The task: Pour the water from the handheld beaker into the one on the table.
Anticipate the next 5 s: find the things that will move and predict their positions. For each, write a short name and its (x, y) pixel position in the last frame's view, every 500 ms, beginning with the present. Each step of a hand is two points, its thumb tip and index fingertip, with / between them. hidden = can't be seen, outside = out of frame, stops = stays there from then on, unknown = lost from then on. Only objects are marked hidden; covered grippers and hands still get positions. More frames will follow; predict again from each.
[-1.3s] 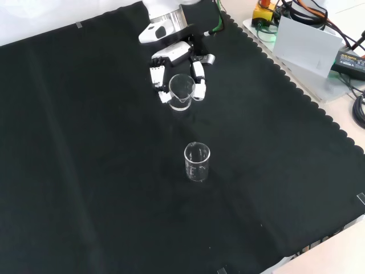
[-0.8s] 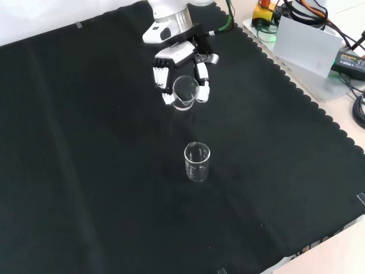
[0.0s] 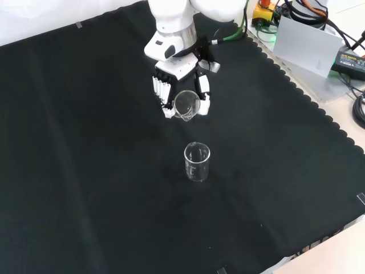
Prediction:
clear glass beaker: (186, 105) (185, 114) (189, 119) (195, 122) (200, 124) (201, 126) (201, 126) (199, 125) (199, 125) (201, 125) (203, 125)
white five-fingered robot hand: (202, 113)/(170, 116) (201, 121)/(169, 126) (205, 125)/(173, 132) (209, 127)/(178, 134) (214, 129)/(182, 137) (215, 130)/(184, 139) (215, 129)/(184, 139) (213, 128)/(181, 138) (212, 127)/(180, 138) (214, 127)/(182, 138) (216, 127)/(183, 139)

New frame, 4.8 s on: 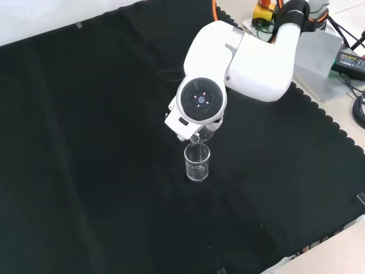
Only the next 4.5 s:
clear glass beaker: (203, 125) (203, 125) (204, 125) (204, 125) (204, 125) (203, 125) (203, 124) (199, 122) (192, 118) (186, 116)
white five-fingered robot hand: (216, 127)/(183, 139) (216, 127)/(183, 140) (216, 127)/(184, 140) (216, 128)/(184, 141) (216, 128)/(184, 141) (216, 127)/(183, 140) (215, 127)/(183, 139) (212, 125)/(180, 135) (206, 123)/(173, 131) (202, 121)/(168, 128)

